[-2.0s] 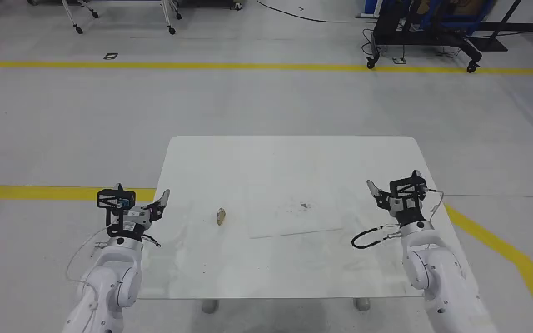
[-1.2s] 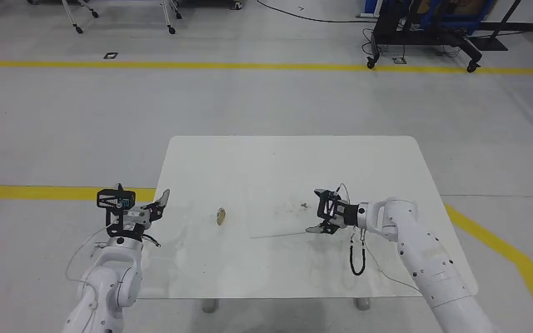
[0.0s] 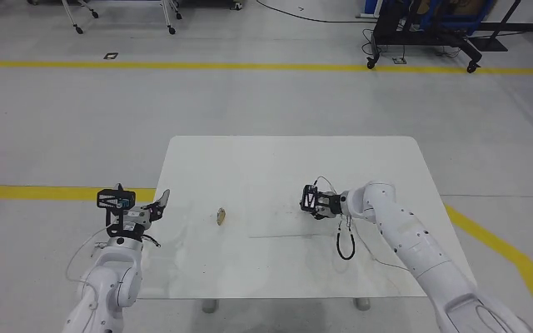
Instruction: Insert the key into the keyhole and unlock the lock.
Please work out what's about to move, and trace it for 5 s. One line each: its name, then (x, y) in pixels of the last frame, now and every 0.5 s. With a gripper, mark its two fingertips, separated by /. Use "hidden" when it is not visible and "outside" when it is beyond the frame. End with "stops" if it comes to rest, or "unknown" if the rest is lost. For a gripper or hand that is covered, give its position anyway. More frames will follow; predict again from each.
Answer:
small metal key: hidden (306, 196) (308, 197) (307, 189) (287, 189) (275, 184) (262, 188) (258, 190) (259, 190) (259, 189) (259, 193)
robot's left gripper: (120, 184)/(173, 191) (120, 184)/(173, 191) (120, 184)/(173, 190) (120, 184)/(173, 191) (177, 175)/(210, 183) (229, 176)/(243, 180) (243, 184)/(251, 195) (254, 185)/(257, 188) (259, 188)/(261, 189) (260, 189)/(260, 189) (256, 186)/(256, 186)
robot's right gripper: (301, 207)/(301, 206) (303, 196)/(304, 195) (306, 196)/(306, 195) (306, 183)/(306, 182) (292, 185)/(292, 184) (277, 177)/(277, 177) (262, 182)/(262, 181) (262, 183)/(262, 183) (256, 184)/(256, 184) (261, 180)/(261, 180) (263, 184)/(261, 182)

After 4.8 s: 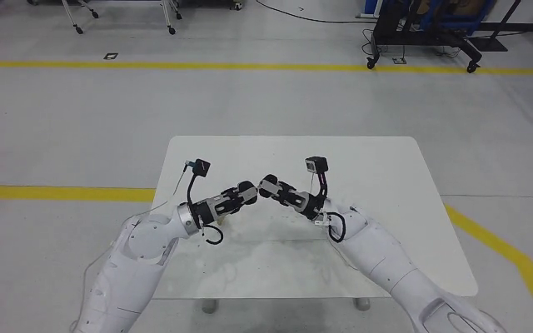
small metal key: (258, 189) (261, 200) (263, 208) (262, 209) (270, 203) (285, 193) (294, 186) stops
robot's left gripper: (258, 188)/(258, 188) (255, 188)/(255, 188) (260, 210)/(260, 210) (260, 210)/(260, 211) (232, 184)/(245, 193) (200, 188)/(233, 214) (211, 197)/(236, 216) (221, 209)/(228, 215) (224, 211)/(225, 212) (223, 213)/(225, 214) (226, 203)/(226, 203)
robot's right gripper: (261, 182)/(261, 182) (273, 195)/(265, 186) (269, 209)/(266, 202) (263, 209)/(263, 209) (278, 195)/(278, 195) (296, 190)/(296, 190) stops

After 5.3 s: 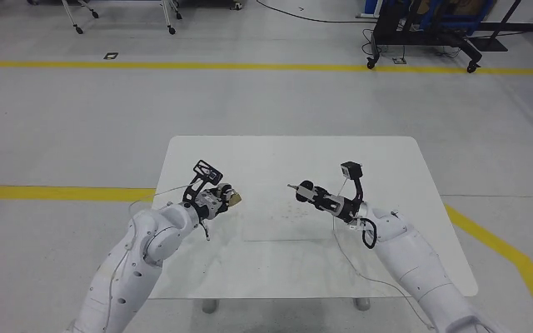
small metal key: (294, 186) (291, 178) (289, 169) (289, 164) (287, 166) (286, 173) (278, 184) (273, 192) stops
brass padlock: (232, 196) (238, 189) (243, 184) (245, 182) (250, 173) (254, 165) (259, 172) (263, 178) (264, 179) stops
robot's left gripper: (234, 190)/(234, 191) (241, 181)/(241, 181) (247, 184)/(247, 184) (253, 177)/(253, 176) (259, 160)/(259, 160) (263, 159)/(262, 159) (265, 169)/(265, 169) (268, 172)/(268, 172) stops
robot's right gripper: (297, 187)/(297, 187) (292, 175)/(292, 175) (290, 172)/(290, 172) (293, 166)/(293, 166) (285, 175)/(285, 175) (290, 173)/(290, 173) (284, 184)/(284, 184) (272, 194)/(272, 194) (277, 190)/(277, 190) stops

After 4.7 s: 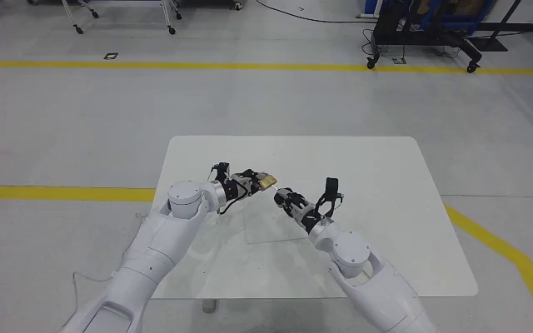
small metal key: (276, 188) (275, 189) (274, 189) (272, 181) (272, 178) (272, 177) (272, 178) (271, 190) (271, 201) (271, 213) (269, 213)
brass padlock: (266, 181) (267, 183) (269, 184) (265, 176) (264, 172) (264, 170) (266, 171) (265, 182) (264, 194) (263, 206) (263, 204)
robot's left gripper: (270, 174)/(270, 174) (271, 176)/(271, 176) (272, 179)/(272, 178) (268, 172)/(269, 172) (265, 161)/(265, 161) (267, 162)/(267, 162) (270, 163)/(270, 163) (265, 156)/(265, 156) (265, 170)/(265, 170) (262, 199)/(263, 199) (251, 190)/(275, 175)
robot's right gripper: (279, 189)/(279, 189) (277, 190)/(277, 190) (276, 189)/(276, 189) (275, 174)/(276, 191) (289, 166)/(275, 192) (276, 170)/(270, 180) (271, 177)/(271, 177) (272, 178)/(272, 179) (340, 150)/(312, 173) (364, 150)/(337, 170) (382, 143)/(348, 163)

